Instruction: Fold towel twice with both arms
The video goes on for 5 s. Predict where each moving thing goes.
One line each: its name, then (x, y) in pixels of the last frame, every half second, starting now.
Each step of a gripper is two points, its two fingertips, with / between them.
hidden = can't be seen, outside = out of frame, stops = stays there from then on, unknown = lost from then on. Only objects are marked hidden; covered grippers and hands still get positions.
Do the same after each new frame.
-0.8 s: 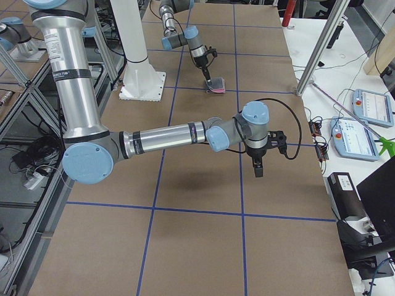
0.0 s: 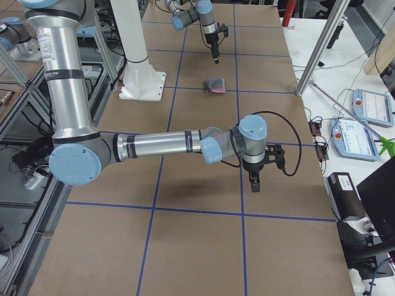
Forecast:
robot's left gripper: (219, 57)/(218, 63) (231, 31)/(228, 38) (234, 6)/(230, 12) outside outside stops
robot's right gripper: (251, 171)/(254, 190) (235, 192)/(236, 213) (228, 199)/(228, 221) (224, 203)/(224, 226) (226, 201)/(226, 223) (228, 198)/(228, 220) (231, 193)/(231, 215) (235, 187)/(234, 209) stops

